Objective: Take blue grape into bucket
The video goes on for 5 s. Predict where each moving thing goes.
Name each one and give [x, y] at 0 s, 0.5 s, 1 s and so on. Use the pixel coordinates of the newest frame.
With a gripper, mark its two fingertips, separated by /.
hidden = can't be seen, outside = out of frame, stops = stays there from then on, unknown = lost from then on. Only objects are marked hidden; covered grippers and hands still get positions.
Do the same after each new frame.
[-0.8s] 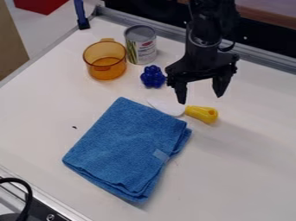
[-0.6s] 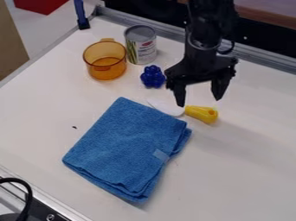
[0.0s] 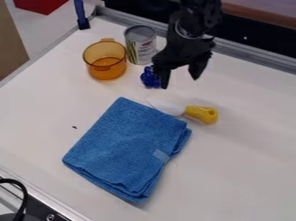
blue toy grapes: [153, 77] [153, 77] [153, 77] [155, 77] [155, 77] [156, 78] [160, 73] [158, 62] [155, 51] [128, 34] [105, 33]
black robot gripper: [164, 89]/[195, 79] [147, 72]/[177, 69] [139, 69]/[167, 63] [143, 75]/[172, 68] [142, 80]/[170, 73] [142, 84]/[168, 76] [147, 78]/[170, 70] [144, 69]/[167, 60] [142, 59]/[164, 49] [115, 42]/[136, 32] [92, 42]/[112, 30]

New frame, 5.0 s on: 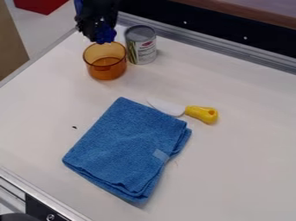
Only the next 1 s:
blue toy grapes: [105, 33] [105, 44] [106, 54]
black robot gripper: [92, 42]/[112, 30] [93, 46]/[114, 34] [94, 51]/[116, 37]

